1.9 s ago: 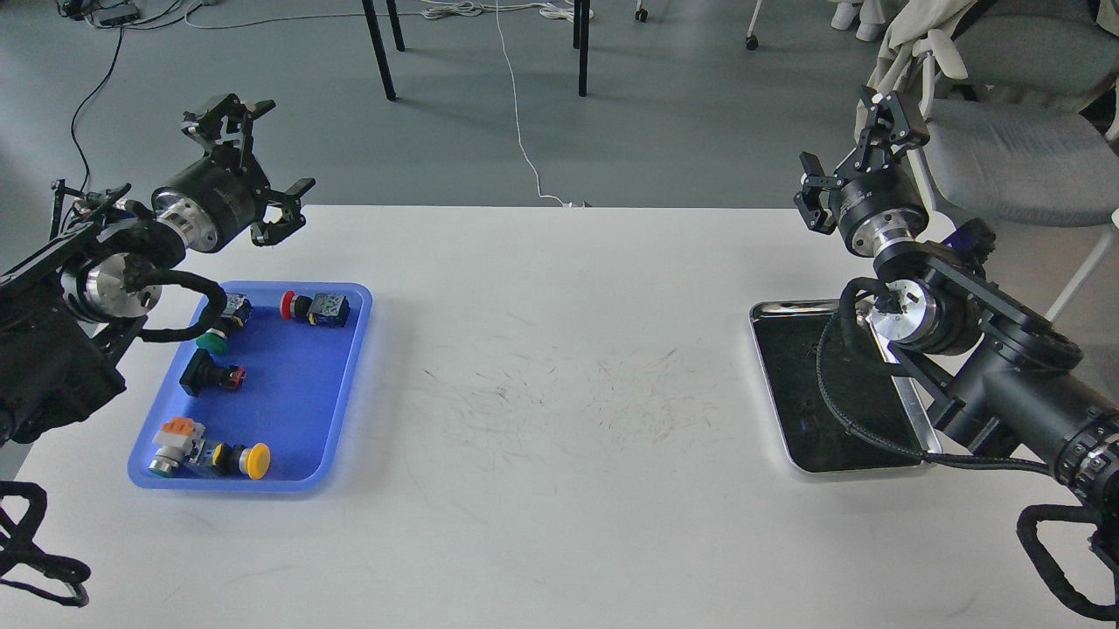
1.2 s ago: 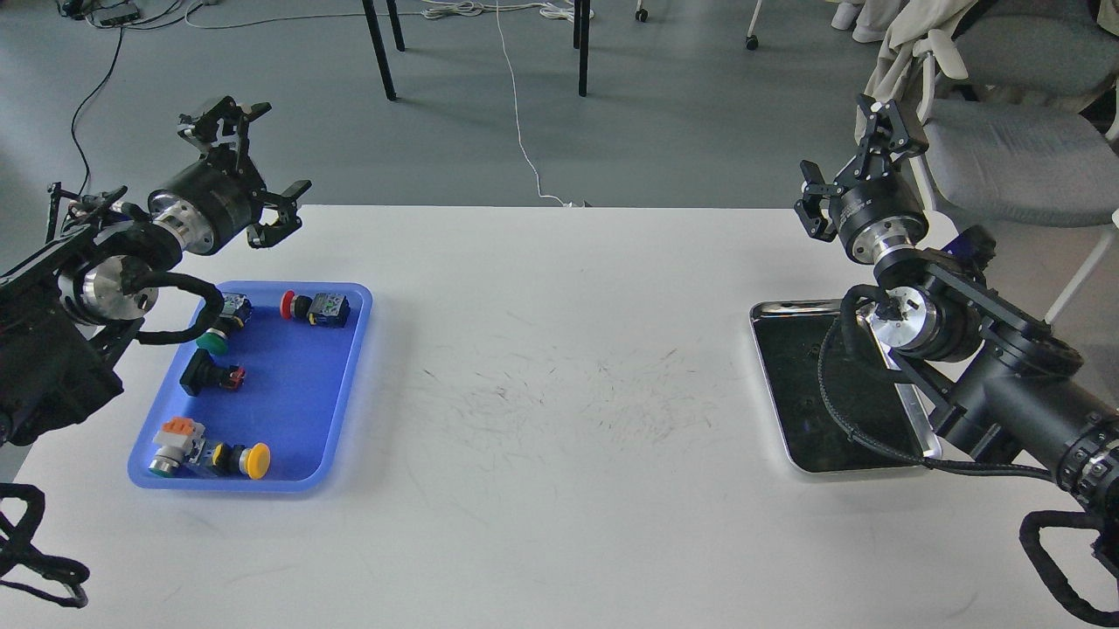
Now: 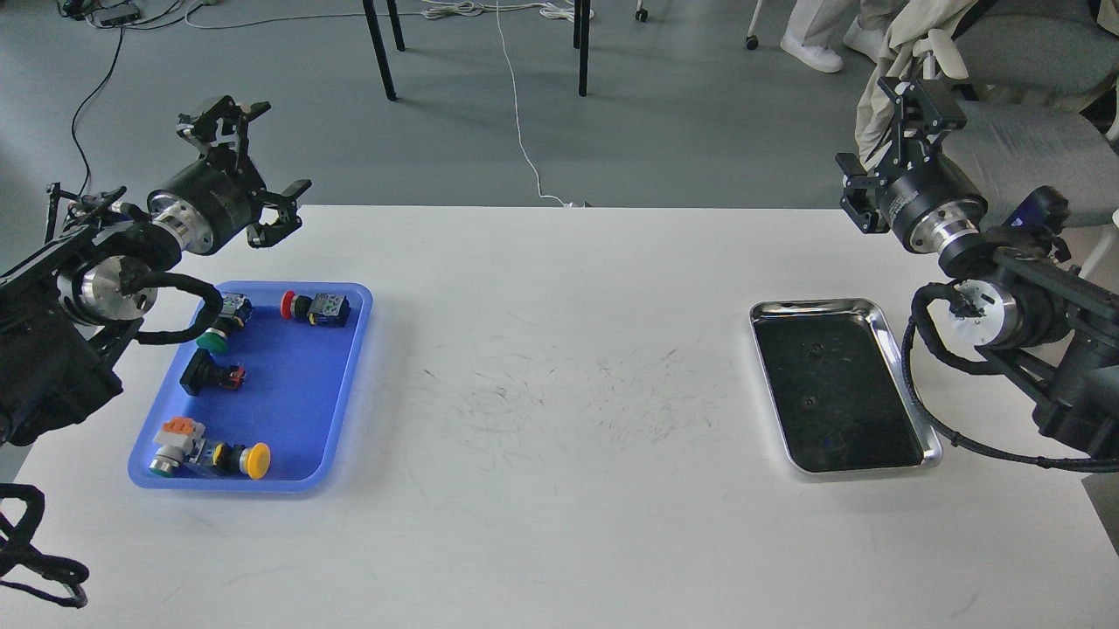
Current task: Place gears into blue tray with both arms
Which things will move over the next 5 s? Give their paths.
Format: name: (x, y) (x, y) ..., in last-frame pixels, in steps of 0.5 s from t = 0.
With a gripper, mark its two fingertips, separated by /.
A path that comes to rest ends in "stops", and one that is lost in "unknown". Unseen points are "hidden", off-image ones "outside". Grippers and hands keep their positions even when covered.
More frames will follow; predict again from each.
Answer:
robot's left gripper: (260, 111)/(301, 180) (256, 105)/(300, 174) (264, 108)/(308, 177) (254, 121)/(297, 188) (243, 126)/(287, 193) (234, 133)/(279, 200) (229, 132)/(275, 199) (228, 135)/(274, 201) (225, 141)/(271, 207) stops
robot's right gripper: (888, 76)/(851, 148) (856, 122)/(861, 186) (829, 209)/(875, 227) (825, 301)/(877, 288) (851, 342)/(902, 317) (809, 354)/(851, 323) (811, 363)/(847, 334) (799, 357)/(836, 328) (793, 364)/(824, 339) (795, 361)/(825, 336) (799, 357)/(827, 332)

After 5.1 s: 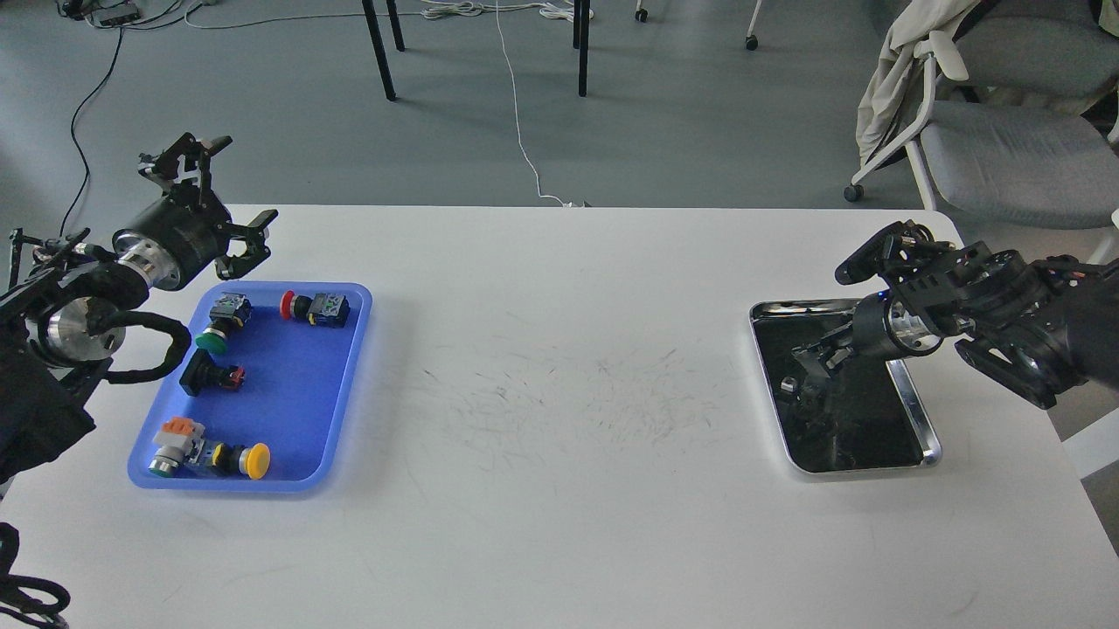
small black gear: (785, 391) (786, 389) (790, 383) (795, 366) (787, 323) (718, 282) (602, 264) (544, 285) (520, 319) (516, 379) (524, 393)
robot's left gripper: (222, 145)/(267, 211) (222, 147)/(268, 212) (223, 147)/(268, 213) (224, 151)/(269, 216) (221, 152)/(266, 217) (202, 154)/(248, 220) (143, 142)/(193, 210) (115, 137)/(168, 205) (112, 136)/(165, 205) (97, 132)/(151, 201) (88, 130)/(144, 200)
robot's right gripper: (800, 356)/(827, 333) (797, 364)/(815, 347) (804, 359)/(816, 346) (811, 352)/(813, 351) (793, 298)/(794, 298) (716, 272)/(717, 272) (589, 265)/(589, 264) (555, 279)/(556, 279) (522, 315)/(522, 314) (518, 379)/(518, 378) (524, 400)/(528, 385)

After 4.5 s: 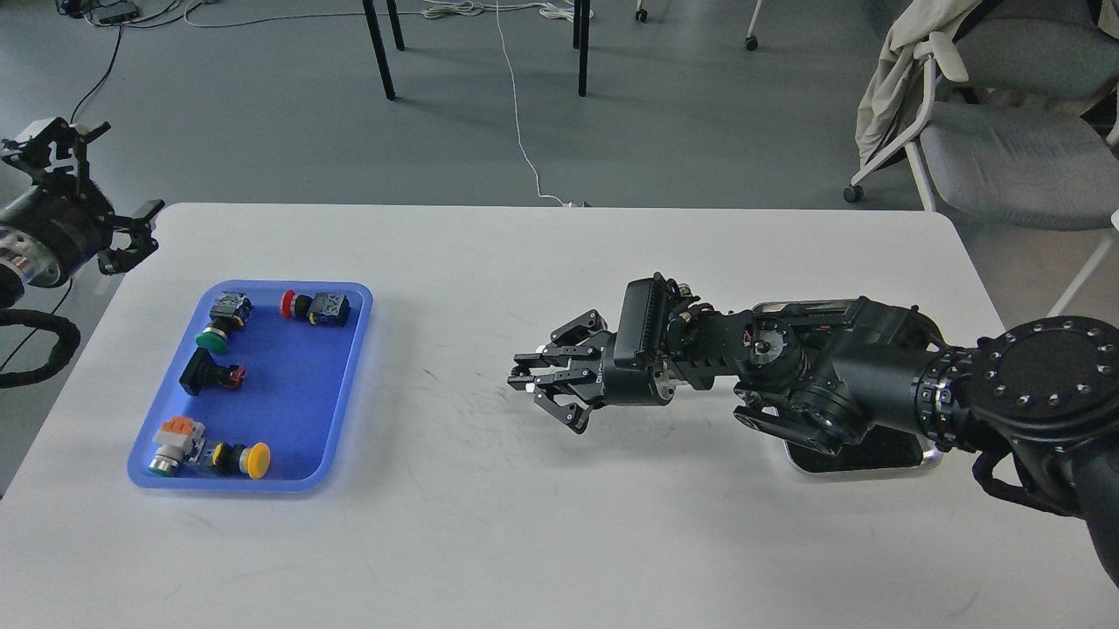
small black gear: (516, 381) (525, 393) (535, 405) (543, 416) stops
robot's left gripper: (96, 131)/(150, 201) (88, 130)/(144, 200) (87, 130)/(143, 200) (87, 134)/(142, 204) (93, 144)/(142, 215) (223, 145)/(230, 217) (266, 199)/(245, 267) (297, 230)/(270, 287) (355, 268)/(313, 298) (450, 341)/(403, 317) (548, 347)/(501, 304)
robot's right gripper: (518, 380)/(518, 379) (524, 400)/(529, 385) (522, 399)/(532, 369) (501, 266)/(538, 227) (539, 123)/(590, 120) (673, 50)/(716, 74) (771, 32)/(795, 79) (844, 64)/(842, 126) (839, 129)/(829, 194) (805, 150)/(794, 215) (822, 127)/(803, 195)

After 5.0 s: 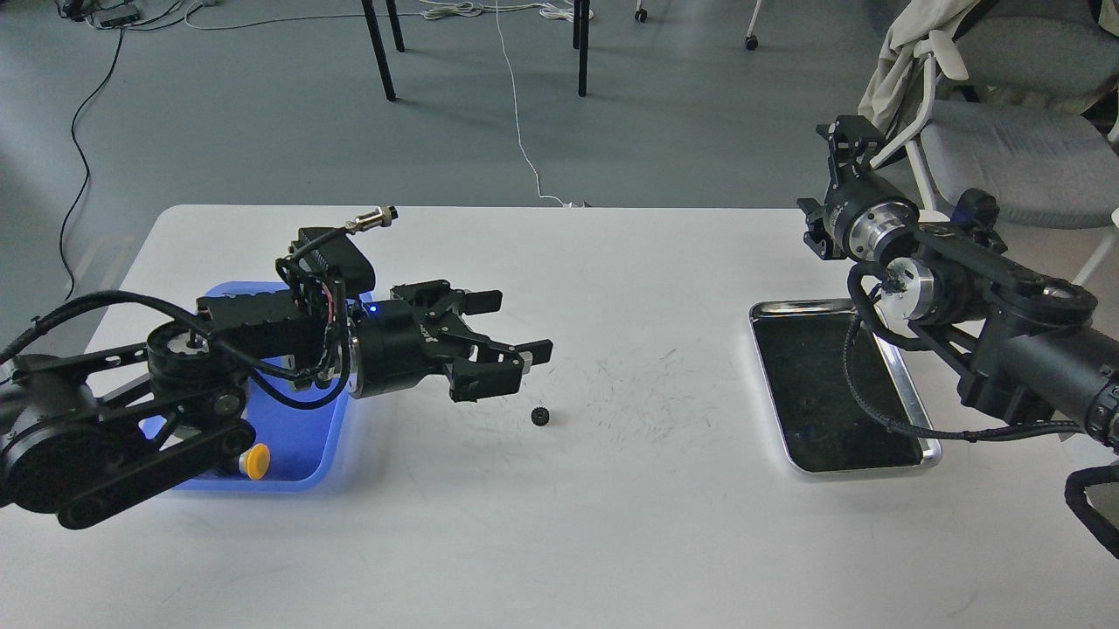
small black gear: (540, 416) hidden hidden (540, 416) (540, 416) (540, 416) (540, 416) (540, 415) (539, 415) (526, 373) (464, 304)
robot's left gripper: (550, 348)/(504, 304) (586, 369)/(539, 329) (601, 404)/(559, 365) (607, 417)/(568, 377) (580, 418)/(545, 375) (570, 432)/(542, 392) (565, 427)/(545, 400) (559, 422)/(547, 405) (556, 434)/(552, 427) (534, 370)/(529, 364) (477, 304)/(472, 297)
robot's right gripper: (822, 127)/(803, 196) (841, 82)/(812, 154) (851, 55)/(822, 130) (850, 47)/(821, 123) (847, 48)/(820, 123) (841, 46)/(818, 122) (840, 47)/(817, 124) (839, 48)/(816, 124) (839, 51)/(817, 127) (838, 60)/(817, 134) (836, 64)/(815, 138)

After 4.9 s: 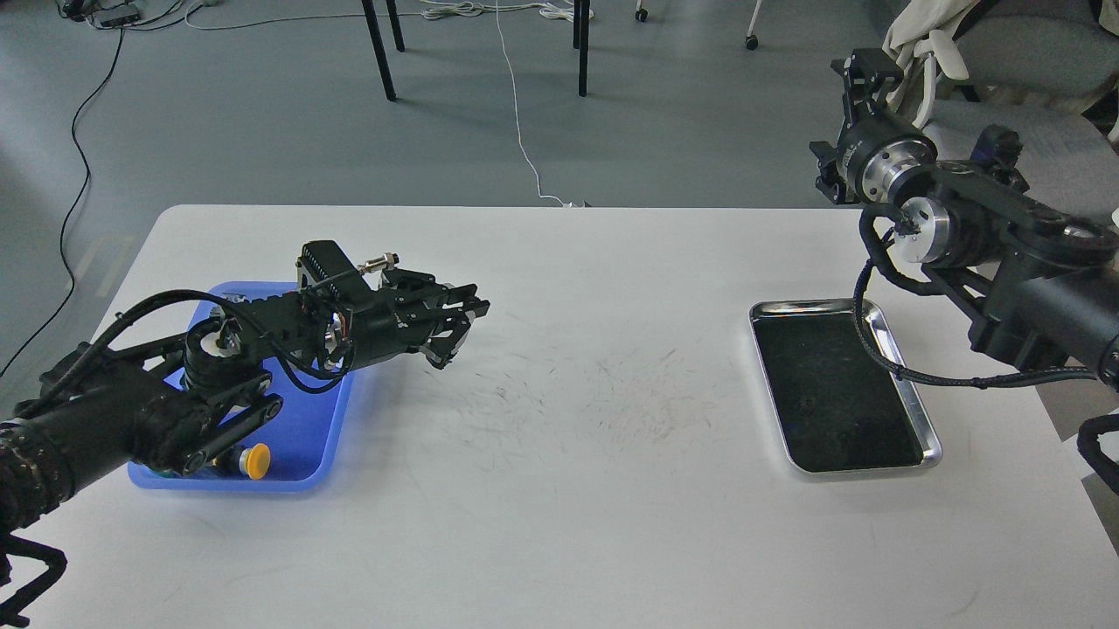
small black gear: (481, 306) (324, 287) (289, 325) (285, 346) (291, 346) stops
robot's left gripper: (485, 305)/(480, 298) (336, 285)/(330, 280) (290, 327)/(284, 322) (288, 346)/(281, 342) (295, 346)/(286, 340) (300, 343)/(277, 330) (293, 304)/(255, 288) (232, 172)/(184, 184) (221, 104)/(213, 158) (219, 86)/(233, 150) (252, 124)/(276, 193)
robot's right gripper: (837, 64)/(816, 138) (823, 98)/(789, 166) (805, 119)/(768, 185) (808, 121)/(772, 186) (808, 119)/(772, 185) (807, 118)/(772, 184) (814, 117)/(778, 183) (820, 116)/(787, 184) (836, 113)/(820, 186) (804, 167)/(818, 230) (799, 187)/(826, 241)

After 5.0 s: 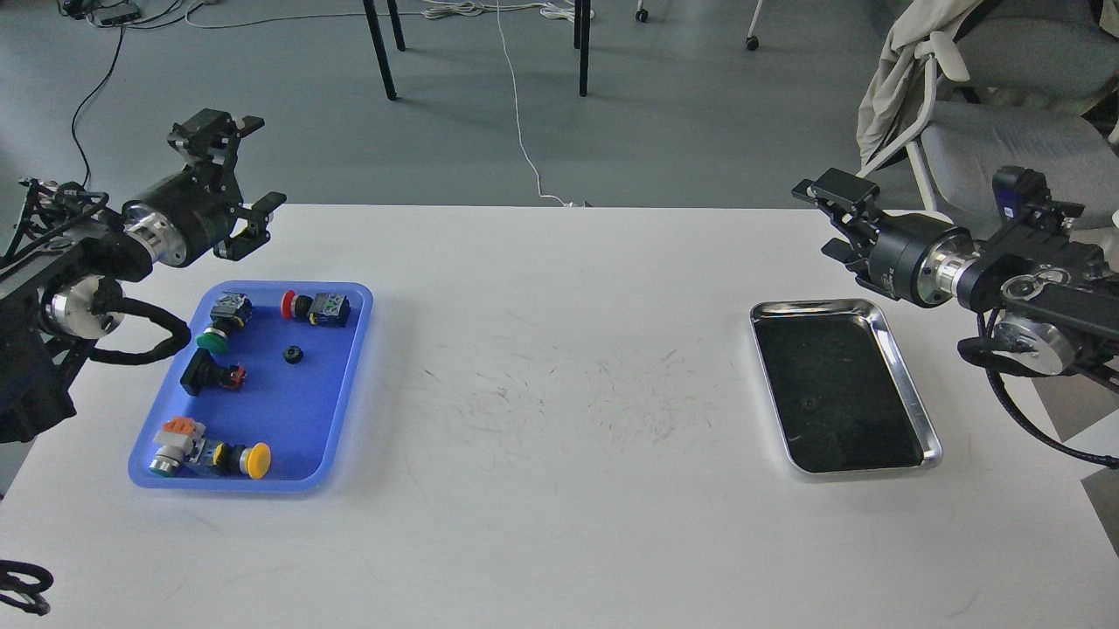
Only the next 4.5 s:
robot's left gripper: (251, 123)/(275, 192) (290, 138)/(313, 205) (303, 147)/(325, 213) (322, 165)/(345, 229) (294, 163)/(325, 226) (290, 164)/(321, 226) (282, 162)/(313, 224) stops
robot's right gripper: (800, 186)/(825, 241) (788, 241)/(835, 268) (791, 324)/(845, 310) (819, 363)/(867, 326) (807, 403)/(841, 359) (838, 406)/(867, 358) (826, 411)/(852, 363) (805, 426)/(825, 379) (800, 425)/(816, 388) (801, 424)/(812, 397)

